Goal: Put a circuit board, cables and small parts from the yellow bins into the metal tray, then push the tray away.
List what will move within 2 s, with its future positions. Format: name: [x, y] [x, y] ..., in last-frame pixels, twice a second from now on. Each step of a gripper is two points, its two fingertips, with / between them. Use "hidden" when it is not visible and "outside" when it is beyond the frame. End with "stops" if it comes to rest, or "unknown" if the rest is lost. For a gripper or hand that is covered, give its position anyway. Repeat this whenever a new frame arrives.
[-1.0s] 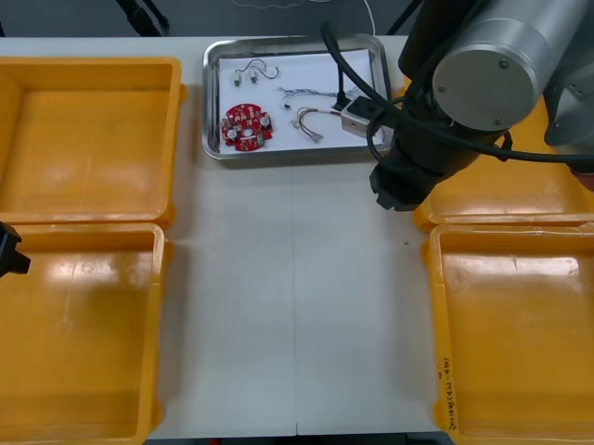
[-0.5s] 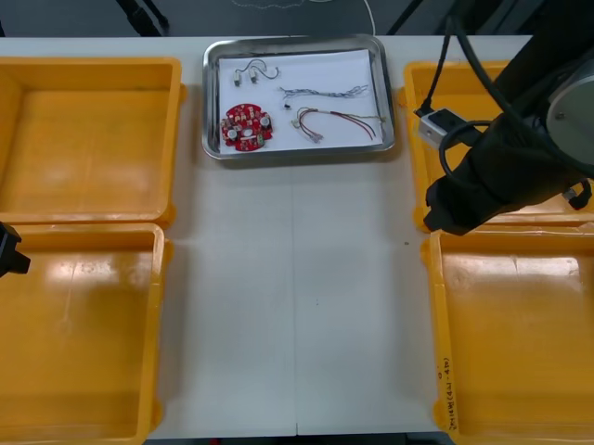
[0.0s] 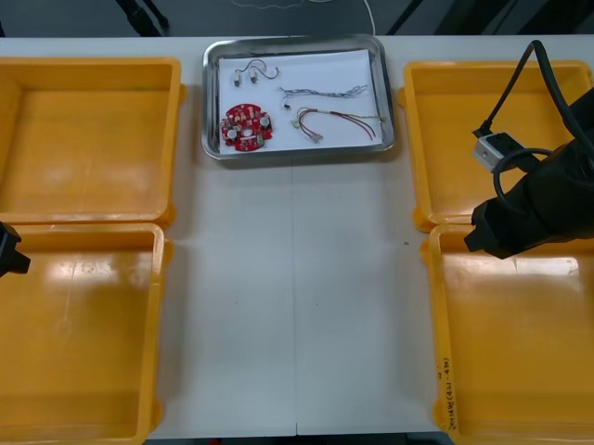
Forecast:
robot's right gripper: [463, 246]/[492, 236] [492, 267]/[523, 260] [511, 275]/[545, 272] [507, 275]/[541, 274] [506, 275]/[539, 275]

